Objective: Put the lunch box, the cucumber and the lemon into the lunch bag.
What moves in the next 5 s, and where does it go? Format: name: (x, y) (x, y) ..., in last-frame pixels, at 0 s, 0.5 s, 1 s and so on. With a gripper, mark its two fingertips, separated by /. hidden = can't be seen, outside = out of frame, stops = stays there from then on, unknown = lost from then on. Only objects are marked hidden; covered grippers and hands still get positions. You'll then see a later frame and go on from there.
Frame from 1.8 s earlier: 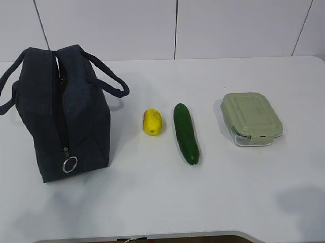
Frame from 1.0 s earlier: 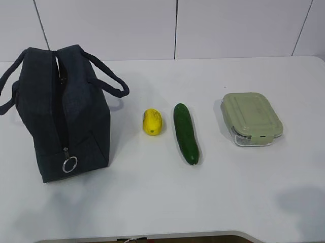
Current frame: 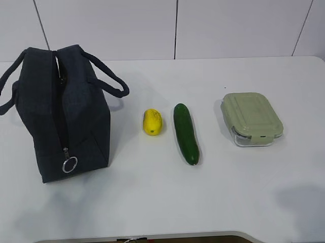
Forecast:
robot's right gripper: outside outside outside (319, 32)/outside (315, 37)/outside (289, 74)/(302, 85) (273, 97)/(285, 110) (269, 101)/(279, 113) (266, 99)/(275, 112) (264, 102)/(272, 116) (262, 102)/(271, 116)

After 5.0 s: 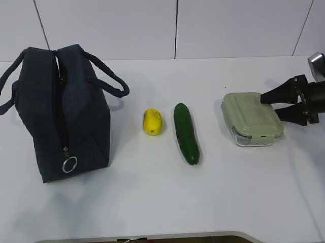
green-lidded lunch box: (252, 119) (252, 119) (252, 119) (251, 119) (251, 119) (251, 118) (252, 113) (250, 91) (221, 64) (179, 45) (138, 32)
robot's left gripper: outside outside outside outside outside outside outside outside outside outside outside/(2, 74)
robot's right gripper: (262, 102)/(271, 116) (262, 103)/(270, 117) (258, 103)/(267, 118) (259, 108)/(268, 122) (261, 111)/(267, 121) (261, 110)/(267, 120) (261, 107)/(267, 118) (266, 84)/(272, 95) (229, 58)/(234, 69) (192, 8)/(197, 22) outside/(149, 13)

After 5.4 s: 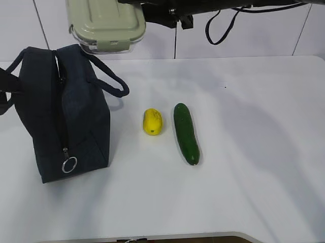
green-lidded lunch box: (106, 21) (86, 18) (76, 39) (73, 61) (69, 84) (68, 102) (66, 111) (64, 116) (59, 122) stops
navy lunch bag: (64, 113) (66, 113) (68, 113) (69, 113) (70, 113) (68, 116) (63, 120) (60, 123) (57, 120) stops
robot's left gripper: (13, 96)/(27, 86) (29, 94)/(40, 83) (34, 88)/(35, 87) (36, 84)/(36, 84) (37, 82)/(37, 82) (39, 84)/(40, 83) (40, 85)/(41, 84) (38, 91)/(39, 90) stops
robot's right gripper: outside/(131, 12) outside/(113, 11) (91, 27)/(104, 40) (94, 50)/(108, 56) (75, 73)/(91, 71) (61, 96)/(74, 84) (57, 106)/(70, 93) (54, 112)/(68, 97) (46, 93)/(66, 72) (100, 71)/(121, 58) (161, 91)/(185, 82)

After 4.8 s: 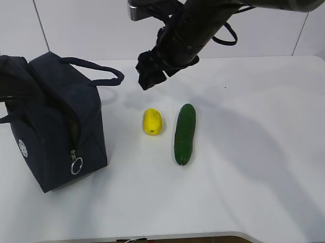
green-lidded lunch box: (58, 123) (58, 123) (58, 123) (58, 123) (58, 123) (58, 123) (58, 123) (58, 123) (60, 122) (62, 122) (66, 122)
green cucumber: (185, 135) (185, 135) (185, 135) (185, 135) (185, 135) (185, 134) (175, 102) (135, 55) (87, 52) (53, 78) hidden
robot's left gripper: (37, 93)/(38, 92) (38, 92)/(38, 92) (38, 92)/(38, 91) (38, 92)/(38, 91) (38, 92)/(38, 91) (38, 92)/(38, 91) (38, 92)/(38, 91) (38, 92)/(38, 92) (37, 86)/(38, 86) (40, 86)/(41, 86) (44, 83)/(45, 82)
robot's right gripper: (145, 88)/(166, 76) (180, 99)/(207, 95) (177, 110)/(204, 109) (174, 117)/(200, 117) (174, 126)/(200, 125) (177, 123)/(192, 123) (174, 87)/(190, 87) (120, 43)/(137, 48) (72, 27)/(89, 34) (33, 58)/(51, 60) (36, 78)/(54, 79)

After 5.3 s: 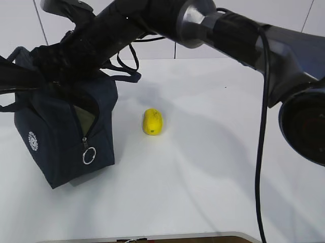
navy lunch bag: (64, 118) (59, 119) (56, 119) stops
robot's left gripper: (44, 83)/(44, 83) (34, 86)/(35, 85) (29, 86)/(29, 86) (27, 90)/(28, 89) (28, 91)/(28, 90) (28, 90)/(29, 90) stops
robot's right gripper: (32, 81)/(58, 80) (57, 57)/(82, 51) (110, 42)/(135, 36) (124, 79)/(147, 71) (144, 93)/(167, 88) (142, 100)/(166, 98) (143, 110)/(167, 108) (142, 115)/(168, 112) (143, 123)/(168, 120) (143, 128)/(168, 124) (147, 127)/(164, 125)

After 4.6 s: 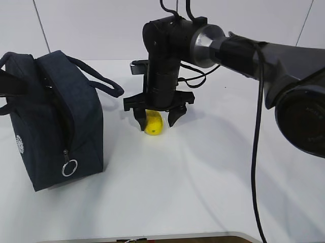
green cucumber: hidden hidden hidden hidden hidden (84, 103) (85, 105) (84, 106) (81, 107) (79, 109) (77, 110)
yellow lemon: (153, 122) (156, 121) (150, 102) (142, 42) (101, 39) (75, 36) (73, 81) (69, 99) (67, 98) (65, 99) (63, 101)
navy lunch bag: (55, 119) (55, 119) (55, 119) (56, 119) (61, 115) (69, 106) (69, 107) (68, 109) (67, 110) (65, 111) (64, 113)
robot's left gripper: (30, 88)/(30, 88) (30, 88)/(30, 88) (30, 88)/(30, 88) (30, 87)/(31, 87) (37, 80)/(37, 79) (44, 67)/(44, 67) (44, 68)/(45, 68) (43, 72)/(44, 72) (42, 74)/(42, 73) (41, 76)/(41, 75) (39, 77)/(39, 77)
robot's right gripper: (143, 128)/(168, 124) (147, 127)/(164, 125) (141, 107)/(157, 104) (134, 46)/(152, 45) (89, 41)/(109, 45) (65, 38)/(86, 44) (59, 82)/(80, 83) (54, 84)/(82, 85) (69, 51)/(98, 49) (88, 59)/(112, 55) (94, 78)/(116, 74)

